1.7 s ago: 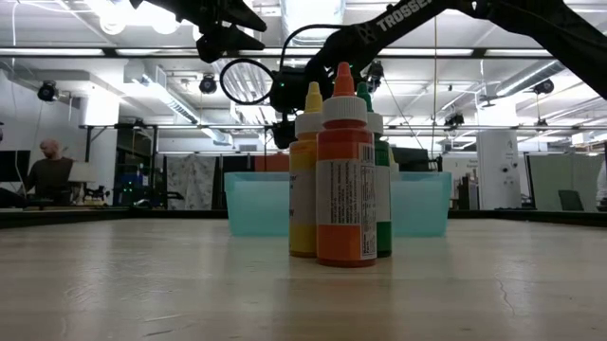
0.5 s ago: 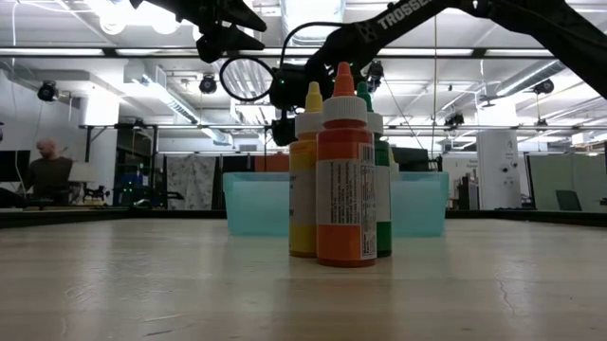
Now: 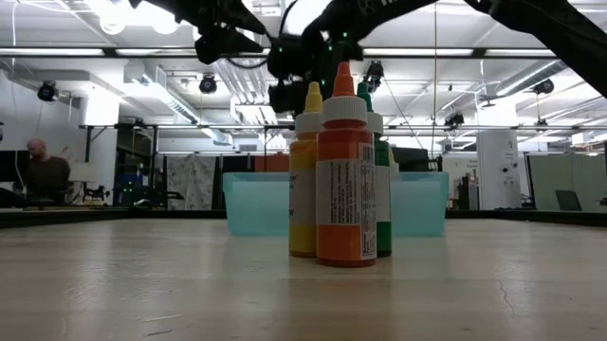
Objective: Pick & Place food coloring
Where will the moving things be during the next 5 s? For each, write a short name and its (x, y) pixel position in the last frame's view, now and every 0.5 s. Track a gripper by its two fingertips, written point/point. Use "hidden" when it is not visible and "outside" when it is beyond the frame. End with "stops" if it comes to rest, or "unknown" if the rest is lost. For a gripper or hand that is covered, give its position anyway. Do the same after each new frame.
robot's left gripper: (261, 46)/(265, 32) (235, 59)/(240, 48) (227, 100)/(233, 93) (218, 139)/(221, 133) (234, 164)/(236, 158) (248, 176)/(247, 172) (256, 190)/(255, 185) (257, 204)/(258, 202) (258, 208)/(259, 208) (264, 202)/(264, 202) (266, 204)/(266, 205)
robot's right gripper: (299, 165)/(302, 168) (315, 119)/(316, 123) (353, 46)/(356, 54) outside/(393, 4) outside/(399, 2) outside/(399, 3) outside/(399, 4) stops

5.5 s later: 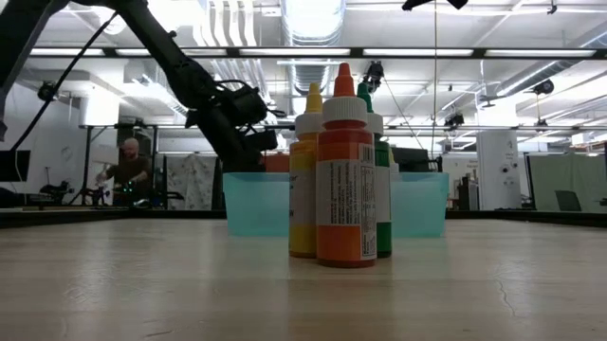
robot's left gripper: (268, 200)/(270, 200) (270, 196)/(271, 196) (273, 195)/(275, 195) (275, 183)/(278, 182) (271, 168)/(274, 166) (267, 186)/(270, 185) (267, 203)/(271, 202) (269, 210)/(273, 210) (269, 217)/(272, 217) stops

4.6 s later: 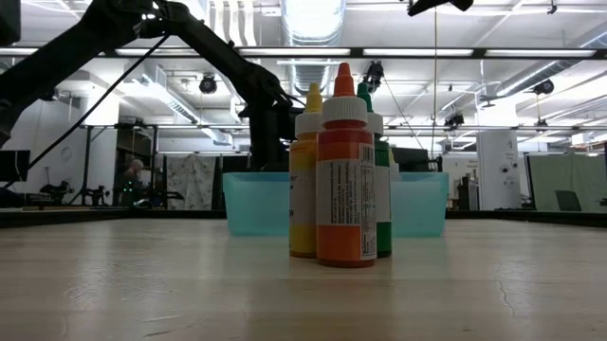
robot's left gripper: (270, 217)/(271, 217) (270, 211)/(271, 211) (280, 180)/(281, 180) (310, 113)/(311, 110) (330, 38)/(329, 32) outside stops
robot's right gripper: (399, 1)/(408, 13) (400, 1)/(408, 14) (400, 1)/(408, 13) (400, 1)/(407, 13) outside/(395, 5) outside outside outside outside outside outside

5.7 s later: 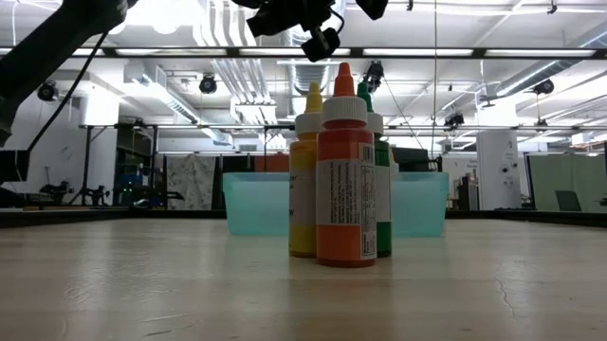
small food coloring bottle: hidden hidden hidden hidden hidden hidden (329, 48) (333, 68) hidden hidden hidden
robot's left gripper: outside outside outside outside outside outside (255, 2)/outside outside (236, 3)/outside (247, 33)/(246, 20) (247, 48)/(247, 35)
robot's right gripper: outside outside outside outside outside outside (328, 26)/(328, 32) (334, 70)/(334, 73) (338, 82)/(339, 85) (335, 102)/(335, 104) (329, 140)/(329, 141)

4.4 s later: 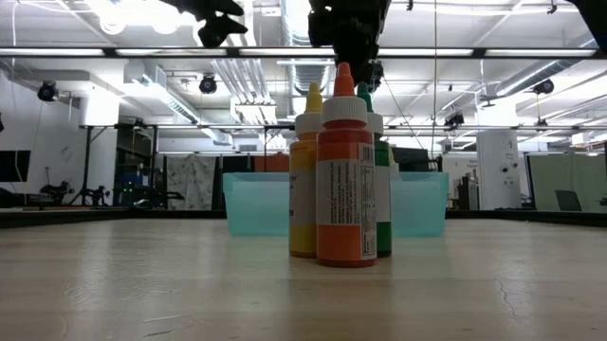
robot's left gripper: (246, 29)/(244, 16) (247, 49)/(247, 36) stops
robot's right gripper: (337, 96)/(337, 98) (332, 133)/(332, 134) (323, 155)/(323, 156) (321, 176)/(321, 176) (327, 193)/(327, 193) (322, 195)/(322, 195) (323, 207)/(324, 207) (327, 210)/(328, 210) (314, 187)/(316, 188) (302, 109)/(304, 114) (319, 59)/(320, 64)

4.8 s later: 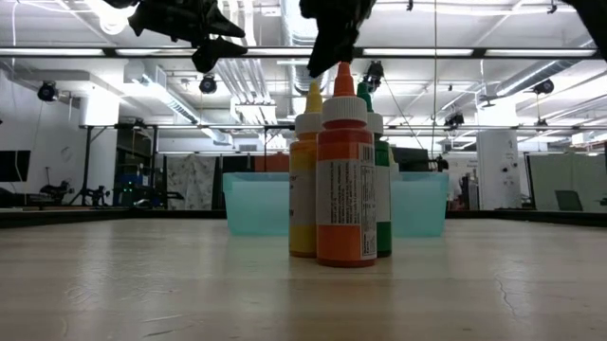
robot's left gripper: (246, 48)/(246, 35) (251, 57)/(251, 45) (256, 66)/(256, 50) (263, 88)/(263, 75) (280, 111)/(279, 103) (291, 137)/(290, 133) (297, 152)/(295, 149) (296, 180)/(294, 179) (298, 186)/(293, 186) (298, 203)/(295, 203) (299, 203)/(294, 205)
robot's right gripper: (310, 70)/(311, 75) (331, 55)/(334, 62) (339, 47)/(346, 62) (348, 16)/(356, 37) outside/(374, 16) outside/(377, 18) (372, 0)/(378, 20) stops

